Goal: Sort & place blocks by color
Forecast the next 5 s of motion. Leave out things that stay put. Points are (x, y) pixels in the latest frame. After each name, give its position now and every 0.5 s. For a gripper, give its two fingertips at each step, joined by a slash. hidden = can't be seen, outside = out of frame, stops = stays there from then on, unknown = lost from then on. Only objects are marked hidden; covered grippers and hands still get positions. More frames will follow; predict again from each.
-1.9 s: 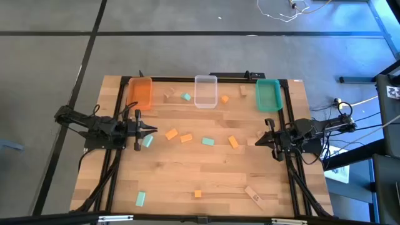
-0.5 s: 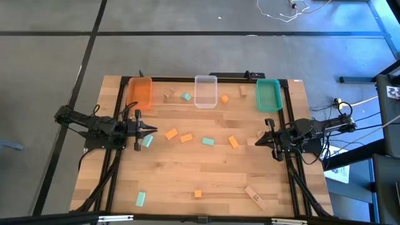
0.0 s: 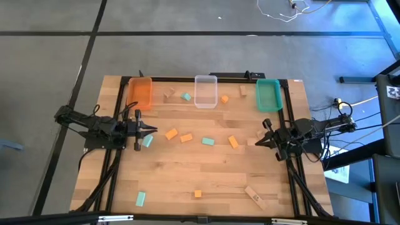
robot's left gripper: (158, 130)/(158, 131) (158, 129)/(158, 130) (157, 126)/(158, 128) (155, 120)/(155, 121) (153, 116)/(153, 117) (153, 114)/(154, 114) (156, 118)/(156, 119) (160, 111)/(160, 112) stops
robot's right gripper: (255, 145)/(255, 144) (257, 128)/(257, 128) (260, 125)/(260, 125) (259, 125)/(260, 124) (259, 128)/(264, 125) (260, 131)/(267, 127) (259, 135)/(265, 130) (260, 138)/(266, 133) (259, 139)/(265, 135) (257, 139)/(262, 135) (257, 137)/(261, 135)

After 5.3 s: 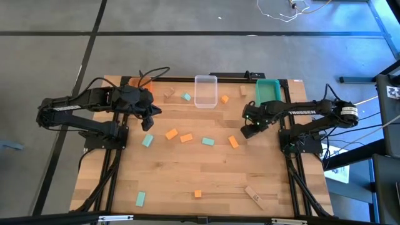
robot's left gripper: (161, 111)/(162, 112) (161, 110)/(162, 111) (161, 110)/(162, 111) (161, 110)/(162, 111) (162, 110)/(162, 111) (157, 114)/(157, 115) (157, 124)/(158, 125) (159, 128)/(160, 128) (160, 125)/(166, 129) (166, 124)/(173, 132) (170, 129)/(175, 139)
robot's right gripper: (251, 132)/(255, 130) (258, 105)/(263, 104) (264, 99)/(269, 99) (261, 103)/(268, 102) (257, 95)/(264, 92) (246, 112)/(246, 106) (245, 118)/(244, 110) stops

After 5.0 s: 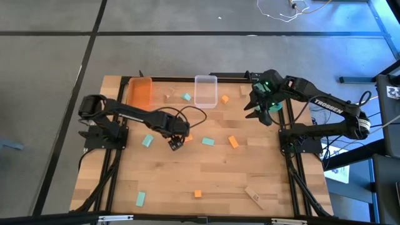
robot's left gripper: (170, 129)/(175, 139) (169, 128)/(174, 138) (170, 129)/(174, 138) (172, 132)/(174, 136) (190, 109)/(193, 113) (204, 85)/(207, 88) (202, 90)/(205, 93) (202, 89)/(206, 93) (194, 101)/(196, 107) (186, 117)/(188, 124) (176, 118)/(177, 125)
robot's right gripper: (245, 118)/(244, 110) (245, 117)/(244, 110) (245, 117)/(244, 110) (245, 117)/(244, 110) (245, 117)/(244, 110) (243, 115)/(242, 107) (241, 111)/(241, 103) (241, 110)/(241, 103) (241, 114)/(240, 106) (255, 144)/(253, 138) (270, 175)/(269, 168)

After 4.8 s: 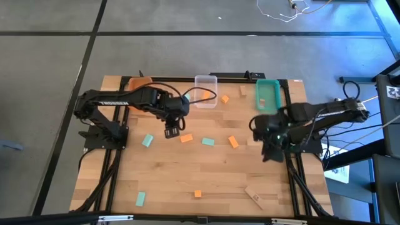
long wooden plank: (256, 198) (256, 198) (256, 198) (256, 198) (256, 198) (260, 181) (264, 164) (267, 144) (267, 107) (269, 92) (267, 94)
robot's left gripper: (176, 116)/(177, 124) (175, 119)/(175, 127) (174, 120)/(173, 128) (174, 124)/(172, 132) (173, 124)/(172, 132) (174, 124)/(172, 132) (174, 122)/(173, 129) (176, 116)/(176, 124) (181, 107)/(182, 114) stops
robot's right gripper: (264, 163)/(263, 156) (268, 194)/(269, 187) (253, 202)/(258, 197) (251, 199)/(256, 194) (249, 197)/(254, 192) (250, 194)/(254, 191) (248, 182)/(252, 179) (266, 139)/(271, 137) (264, 105)/(269, 104) (264, 90)/(269, 89) (263, 94)/(267, 92)

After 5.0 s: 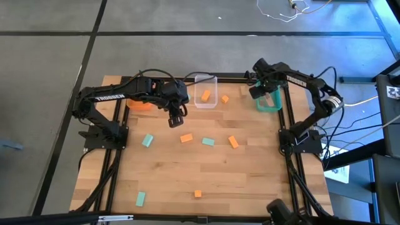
orange block: (186, 138) (186, 138) (186, 138) (186, 138) (186, 138) (186, 138) (187, 138) hidden hidden hidden (202, 99)
robot's left gripper: (181, 106)/(183, 113) (178, 107)/(180, 114) (181, 123)/(182, 130) (187, 132)/(188, 138) (185, 133)/(185, 140) (186, 135)/(186, 141) (186, 135)/(186, 141) (189, 137)/(189, 141) (205, 110)/(207, 115) (202, 93)/(204, 96) (200, 94)/(203, 99)
robot's right gripper: (263, 94)/(267, 92) (262, 94)/(269, 91) (255, 84)/(262, 79) stops

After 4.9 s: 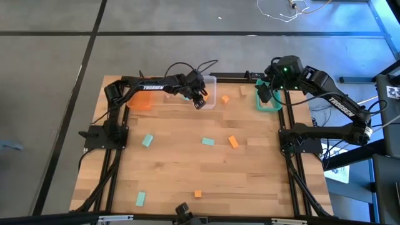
robot's left gripper: (200, 94)/(203, 99) (203, 95)/(205, 100) (179, 114)/(183, 120) (172, 133)/(177, 139) (143, 140)/(149, 145) (139, 143)/(145, 147) (143, 140)/(149, 143) (144, 137)/(150, 141) (142, 137)/(148, 141) (146, 140)/(151, 143) (155, 127)/(159, 129)

